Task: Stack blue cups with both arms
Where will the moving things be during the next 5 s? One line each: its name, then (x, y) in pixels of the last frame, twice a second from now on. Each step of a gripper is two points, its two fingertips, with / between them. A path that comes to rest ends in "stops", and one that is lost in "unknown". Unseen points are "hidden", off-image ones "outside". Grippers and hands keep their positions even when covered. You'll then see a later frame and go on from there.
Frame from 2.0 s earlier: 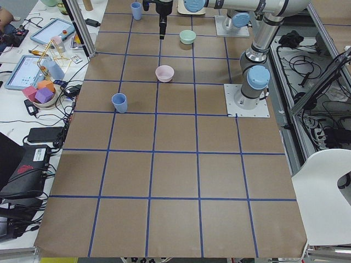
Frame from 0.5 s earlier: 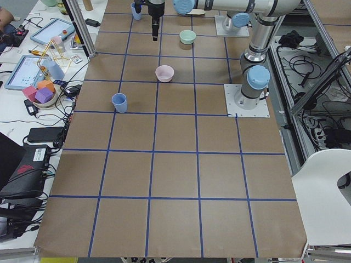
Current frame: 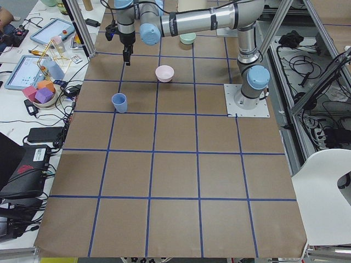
blue cup: (120, 103) (120, 103) (120, 103) (120, 103) (118, 96) (124, 68) (137, 52) (153, 48) (155, 48) stops
right gripper: (128, 66)/(128, 62) (123, 81)/(124, 78) (119, 97)/(120, 93) (119, 97)/(120, 94) (119, 89)/(119, 87) (125, 61)/(125, 60) (138, 45)/(138, 44) (153, 42)/(153, 40) (153, 38)/(153, 36) (151, 34)/(151, 32) (154, 30)/(154, 28)

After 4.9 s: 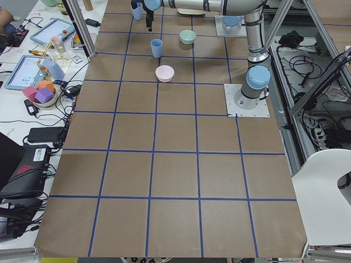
blue cup: (137, 10) (137, 10) (138, 9) (141, 8) (147, 21) (152, 33) (152, 35) (153, 35) (153, 35) (154, 36) (155, 39)
right gripper: (150, 31)/(150, 28) (166, 28)/(166, 25) (168, 31)/(168, 28) (163, 38)/(163, 36) (161, 37)/(161, 35) stops
left gripper: outside (137, 7)/(137, 4) (138, 5)/(138, 3) (140, 2)/(140, 1) (147, 15)/(147, 14) (153, 28)/(153, 26) (153, 29)/(153, 27) (154, 29)/(154, 27) (154, 30)/(154, 28) (154, 30)/(154, 28) outside

